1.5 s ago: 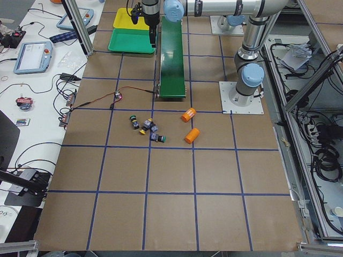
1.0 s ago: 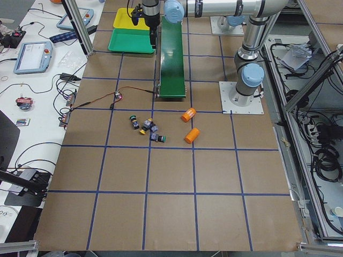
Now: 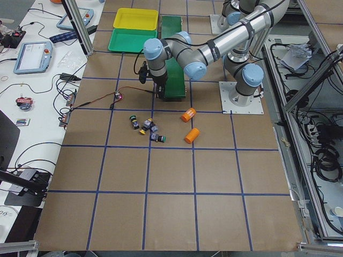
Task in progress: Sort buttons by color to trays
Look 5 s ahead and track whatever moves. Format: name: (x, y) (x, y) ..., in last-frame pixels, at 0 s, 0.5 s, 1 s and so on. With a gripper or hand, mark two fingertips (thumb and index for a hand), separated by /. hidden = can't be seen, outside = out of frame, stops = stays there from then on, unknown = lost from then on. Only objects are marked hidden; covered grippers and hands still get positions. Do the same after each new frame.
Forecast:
orange cylinder with white print: (188, 115) (188, 115) (188, 115) (188, 115) (189, 115) (187, 113) (183, 111) (179, 102) (174, 88) (171, 77) (171, 78)
person's hand: outside outside (6, 34)/(4, 36) (8, 32)/(7, 35) (13, 30)/(14, 32) (14, 29)/(16, 31) (13, 30)/(15, 32) (12, 30)/(14, 32) stops
robot's left gripper: (163, 98)/(164, 84) (176, 111)/(182, 98) (180, 116)/(189, 106) (185, 118)/(194, 108) (186, 119)/(194, 109) (186, 119)/(193, 110) (181, 118)/(188, 108) (168, 102)/(172, 91) (168, 82)/(168, 70) (172, 82)/(172, 71) (173, 81)/(173, 69)

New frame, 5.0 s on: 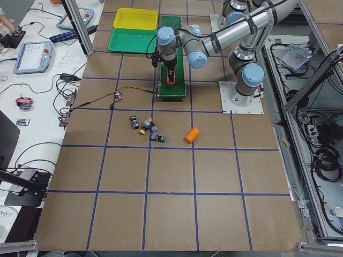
orange cylinder with white print: (171, 78) (171, 75) (171, 73) (170, 70) (170, 68) (170, 65) (170, 63) (170, 61) (170, 59) (170, 57) (170, 55)
robot's left gripper: (172, 81)/(173, 69) (174, 88)/(174, 75) (184, 116)/(188, 102) (188, 135)/(197, 123) (187, 138)/(196, 127) (187, 140)/(196, 129) stops
robot's right gripper: outside (171, 1)/outside (167, 3)/outside (167, 5)/outside (167, 6)/outside (168, 6)/outside stops

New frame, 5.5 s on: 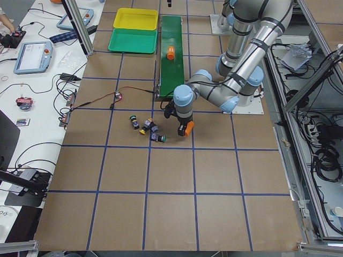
orange cylinder with white print: (170, 52) (170, 51) (170, 49) hidden hidden hidden (170, 40) (170, 38) (170, 36) (170, 35) (170, 33)
plain orange cylinder: (188, 128) (179, 106) (170, 83) (170, 78) (172, 79) (172, 77) (171, 74) (171, 72) (171, 69) (171, 67) (171, 65)
green push button: (135, 122) (135, 122) (135, 122) (135, 122) (135, 122) (135, 122) (135, 122) (135, 122) (135, 122) (138, 117) (141, 112)
robot's left gripper: (183, 134)/(188, 121) (169, 104)/(169, 91) (168, 85)/(165, 73) (171, 84)/(168, 73) (171, 85)/(168, 73) (161, 89)/(159, 76) (146, 106)/(147, 92) (135, 120)/(142, 108) (134, 127)/(144, 117) (134, 129)/(142, 121) (140, 121)/(143, 117)

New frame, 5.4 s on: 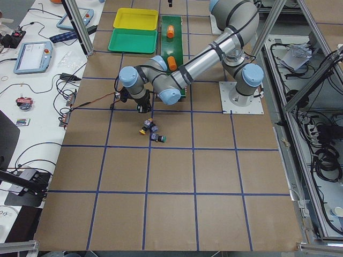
orange cylinder with white print: (170, 32) (170, 30) (170, 28) (170, 26) (170, 24) (170, 22) (170, 21) (170, 20) (170, 18) (170, 16) (170, 15)
plain orange cylinder: (171, 63) (172, 61) (172, 59) hidden hidden hidden hidden (171, 48) (171, 47) (171, 45) (171, 43)
green push button: (144, 109) (158, 94) (167, 83) (170, 79) (171, 77) (172, 77) hidden hidden (172, 69) (172, 67) (172, 65)
robot's left gripper: (149, 110)/(150, 105) (166, 97)/(165, 92) (172, 86)/(171, 82) (173, 81)/(173, 77) (176, 80)/(176, 76) (174, 82)/(174, 71) (164, 88)/(162, 75) (149, 104)/(146, 90) (147, 122)/(142, 109) (149, 127)/(141, 115) (151, 131)/(143, 120)

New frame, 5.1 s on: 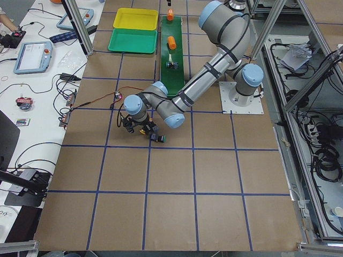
orange cylinder with white print: (170, 14) (174, 15) (178, 15) (181, 16) stops
plain orange cylinder: (171, 42) (171, 41) (171, 39) (171, 37) (171, 35) (171, 33) (171, 32) (171, 30) (171, 28) (171, 26) (171, 25)
green push button: (172, 65) hidden hidden hidden hidden hidden hidden hidden hidden (171, 47) (171, 45)
yellow push button: (145, 127) (153, 116) (161, 104) (168, 93) (170, 86) (171, 82) (171, 81) (170, 79) (170, 76) (170, 74) (170, 71)
robot's left gripper: (151, 130)/(144, 120) (150, 127)/(147, 121) (161, 112)/(160, 106) (170, 92)/(170, 87) (173, 85)/(174, 80) (172, 86)/(173, 80) (168, 90)/(170, 78) (153, 105)/(159, 92) (147, 127)/(156, 116) (150, 131)/(159, 120) (149, 126)/(155, 121)
robot's right gripper: (170, 7)/outside (166, 2)/outside outside (165, 0)/outside (165, 1)/outside (166, 1)/outside (166, 1)/outside (165, 4)/outside (167, 8)/(169, 1) (166, 15)/(168, 9) (167, 27)/(170, 20)

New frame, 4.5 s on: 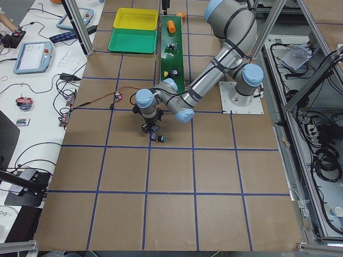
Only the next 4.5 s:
plain orange cylinder: (171, 26) (171, 25) hidden hidden hidden hidden hidden hidden (171, 13) (166, 12)
green push button: (171, 47) (171, 45) hidden hidden hidden hidden hidden hidden (140, 40) (140, 40)
yellow push button: (170, 73) (170, 71) hidden hidden hidden hidden hidden hidden (170, 56) (170, 54)
yellow push button: (152, 125) (151, 122) (157, 107) (164, 92) (170, 78) (174, 78) (174, 76) (174, 73) (174, 71) (174, 69)
robot's left gripper: (150, 131)/(159, 120) (149, 125)/(154, 120) (153, 104)/(158, 100) (160, 87)/(161, 81) (173, 82)/(171, 77) (176, 82)/(173, 76) (168, 84)/(165, 72) (161, 107)/(158, 94) (160, 134)/(157, 121) (159, 147)/(158, 133)
robot's right gripper: (166, 16)/(168, 10) (167, 28)/(170, 21) (169, 38)/(172, 31) (170, 42)/(173, 35) (172, 43)/(174, 38) (170, 37)/(171, 34) (157, 26)/(158, 23) (147, 34)/(148, 31) (141, 37)/(144, 32) (142, 35)/(145, 28)

